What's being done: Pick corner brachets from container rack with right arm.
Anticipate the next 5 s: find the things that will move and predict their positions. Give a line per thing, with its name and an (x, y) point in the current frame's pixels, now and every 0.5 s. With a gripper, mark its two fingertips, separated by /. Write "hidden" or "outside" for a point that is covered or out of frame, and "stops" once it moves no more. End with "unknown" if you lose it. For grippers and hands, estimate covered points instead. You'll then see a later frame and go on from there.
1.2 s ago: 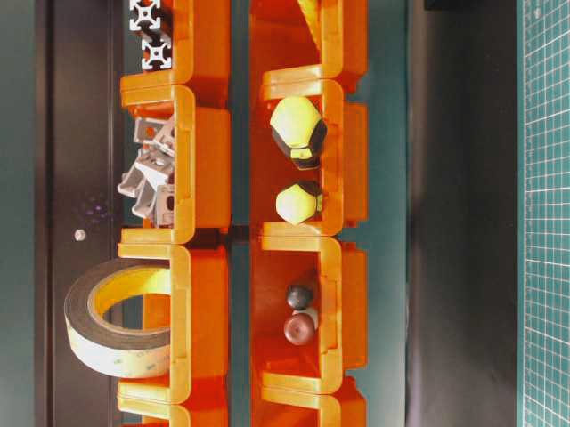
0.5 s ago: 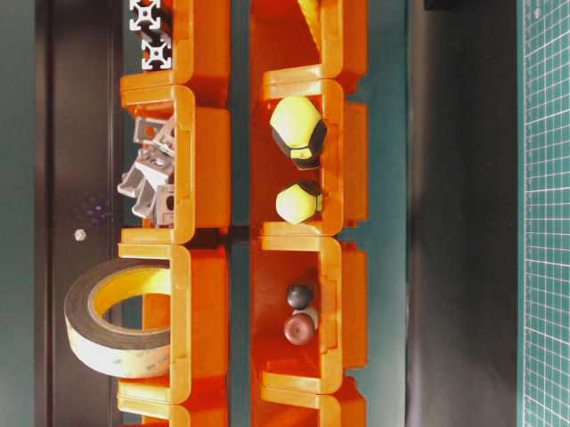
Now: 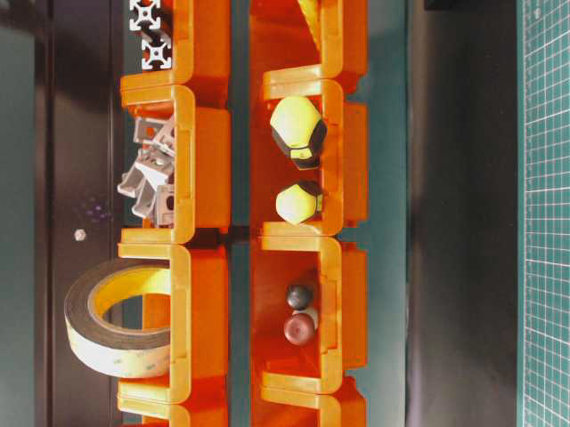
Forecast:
silver corner bracket: (133, 180) (133, 180) (134, 182) (135, 184) (135, 186) hidden hidden hidden (518, 149) (534, 196) hidden
black robot gripper: outside (98, 132)/(104, 120) (110, 152)/(117, 141) (123, 172)/(131, 162) (130, 183)/(139, 174) outside outside outside (519, 189)/(554, 133) (536, 228)/(562, 179) (537, 262)/(568, 211)

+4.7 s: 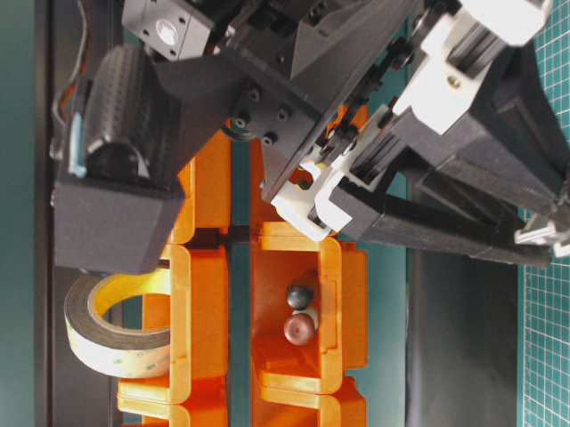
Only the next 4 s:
black robot gripper: (549, 258)/(568, 213) (527, 266)/(568, 208) (386, 213)/(438, 143) outside outside outside outside outside outside

